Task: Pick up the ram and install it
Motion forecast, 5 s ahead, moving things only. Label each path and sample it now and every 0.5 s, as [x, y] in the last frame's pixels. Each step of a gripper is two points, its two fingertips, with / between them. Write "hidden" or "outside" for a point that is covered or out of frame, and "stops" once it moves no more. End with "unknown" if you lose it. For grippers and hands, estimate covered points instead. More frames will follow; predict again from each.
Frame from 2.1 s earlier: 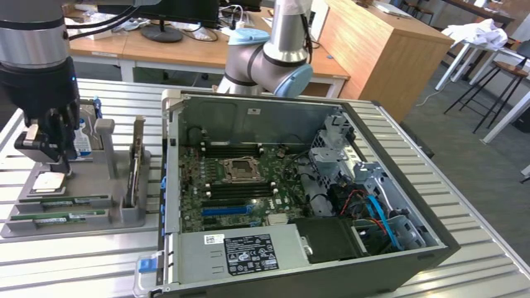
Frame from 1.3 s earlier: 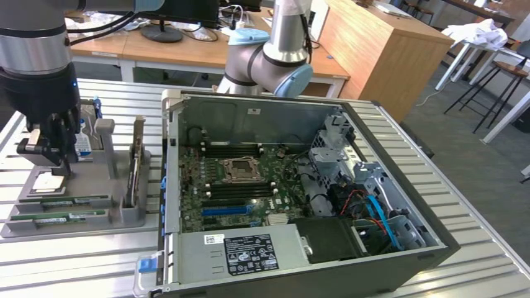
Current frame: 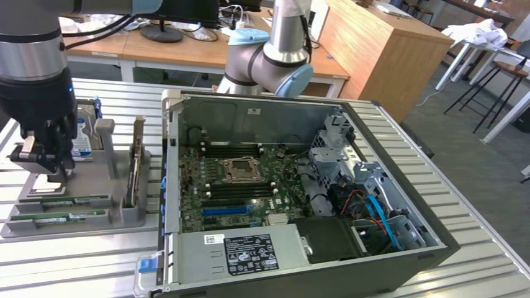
black robot gripper: [56, 182]/[60, 173] [55, 183]/[60, 174] [55, 184]/[60, 175] [57, 188]/[61, 179] [59, 192]/[63, 183] [60, 195]/[64, 186] [61, 198]/[66, 189] [63, 201]/[67, 192] [64, 203]/[68, 194] stops

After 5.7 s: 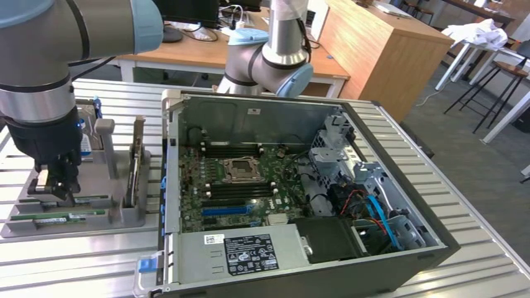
black robot gripper: [65, 207]/[69, 198] [65, 208]/[69, 199] [66, 210]/[70, 201] [66, 212]/[71, 203] [67, 214]/[71, 205] [67, 216]/[71, 207] [67, 218]/[71, 209] stops

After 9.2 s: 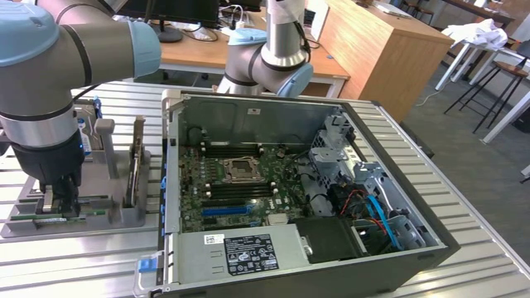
green RAM stick: [59, 219] [58, 217] [56, 214] [55, 211] [54, 208] [52, 203] [49, 198] [47, 191] [44, 183] [42, 175] [40, 168]
black robot gripper: [70, 218]/[70, 215] [69, 215]/[69, 213] [68, 213]/[69, 210] [67, 210]/[68, 208] [65, 206]/[66, 204] [64, 201]/[64, 199] [62, 196]/[62, 193] [59, 189]/[60, 186] [56, 182]/[57, 179] [53, 174]/[54, 172] [50, 167]/[51, 164]

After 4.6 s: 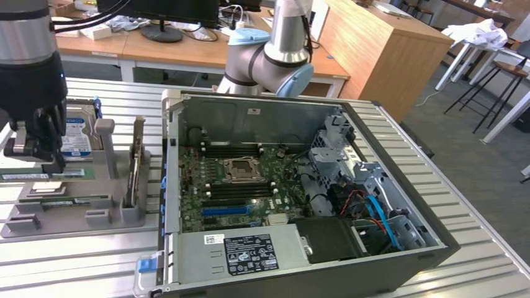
green RAM stick: [41, 174] [40, 166] [38, 159] [36, 152] [34, 145] [31, 140] [30, 136] [28, 134] [27, 131] stops
black robot gripper: [52, 173]/[54, 171] [49, 165]/[51, 163] [46, 158]/[48, 155] [43, 150]/[45, 148] [40, 143]/[42, 140] [38, 138]/[40, 135] [36, 134]/[38, 131] [35, 131]/[37, 129] [34, 129]/[36, 126] stops

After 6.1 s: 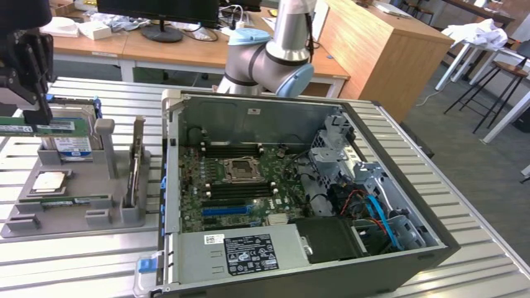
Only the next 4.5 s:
green RAM stick: [29, 127] [36, 127] [44, 127] [53, 127] [63, 128] [74, 128] [86, 128] [100, 128] [113, 129] [123, 129]
black robot gripper: [36, 125]/[38, 123] [45, 125]/[47, 123] [55, 125]/[57, 123] [66, 126]/[68, 123] [77, 126]/[78, 123] [88, 126]/[90, 124] [101, 127]/[102, 124] [115, 127]/[116, 124] [128, 127]/[129, 125] [138, 127]/[139, 125]

